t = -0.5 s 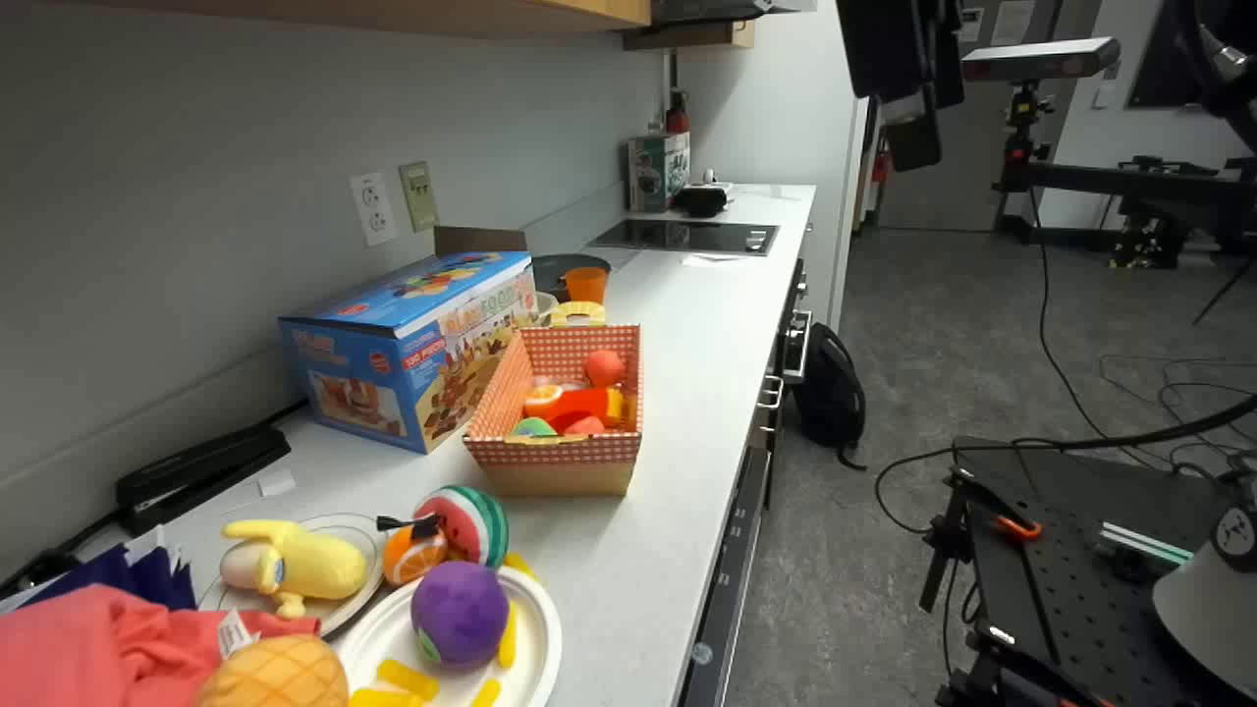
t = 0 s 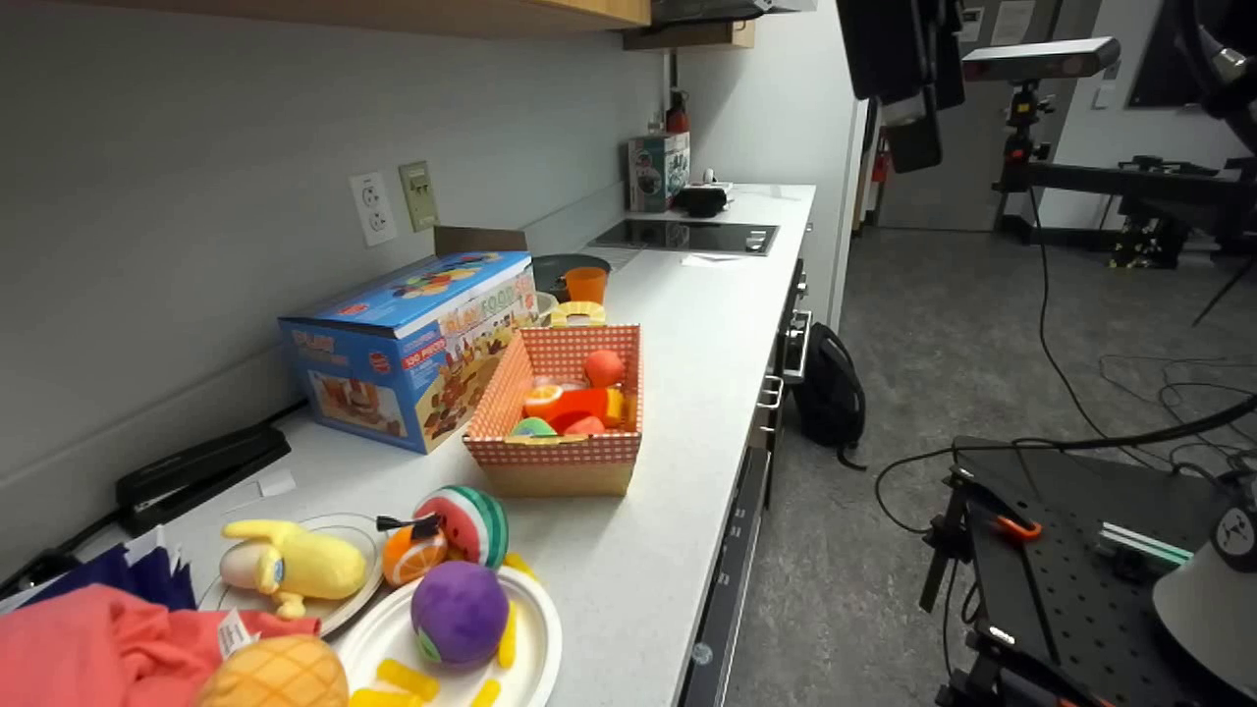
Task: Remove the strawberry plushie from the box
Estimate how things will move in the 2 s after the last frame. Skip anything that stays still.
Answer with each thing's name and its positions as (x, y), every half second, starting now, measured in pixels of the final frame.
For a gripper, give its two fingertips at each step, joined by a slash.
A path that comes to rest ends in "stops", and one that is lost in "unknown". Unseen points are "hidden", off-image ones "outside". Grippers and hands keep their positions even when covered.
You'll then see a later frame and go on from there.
gripper: (942, 106)/(914, 162) (859, 121)/(817, 164) (697, 164)/(638, 195) (646, 188)/(586, 221) (641, 197)/(581, 230)

